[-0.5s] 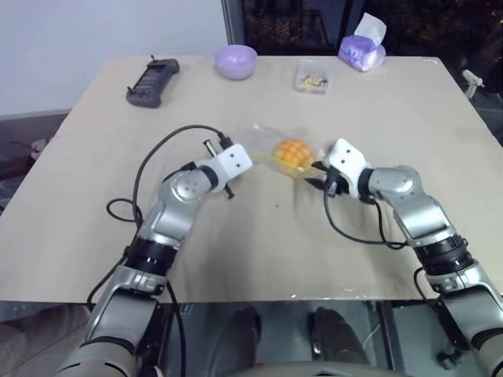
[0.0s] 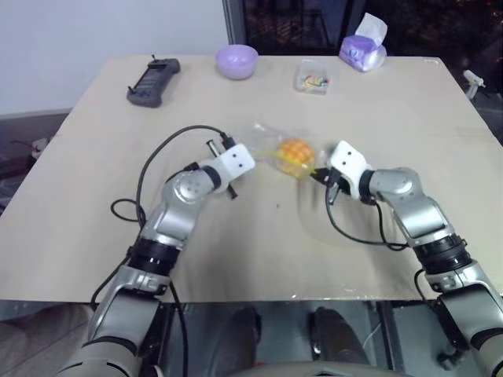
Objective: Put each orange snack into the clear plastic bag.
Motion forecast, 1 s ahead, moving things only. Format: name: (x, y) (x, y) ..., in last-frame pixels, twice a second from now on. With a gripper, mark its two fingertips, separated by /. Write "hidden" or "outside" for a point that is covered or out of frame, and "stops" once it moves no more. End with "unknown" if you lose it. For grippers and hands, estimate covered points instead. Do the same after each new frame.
clear plastic bag with yellow zip: (284, 150) (319, 74) (304, 156)
round orange bun: (296, 156) (329, 82) (317, 150)
left gripper: (254, 152)/(256, 156) (273, 54)/(275, 57) (278, 165)/(282, 178)
right gripper: (312, 170)/(310, 174) (368, 50)/(365, 53) (354, 157)/(348, 169)

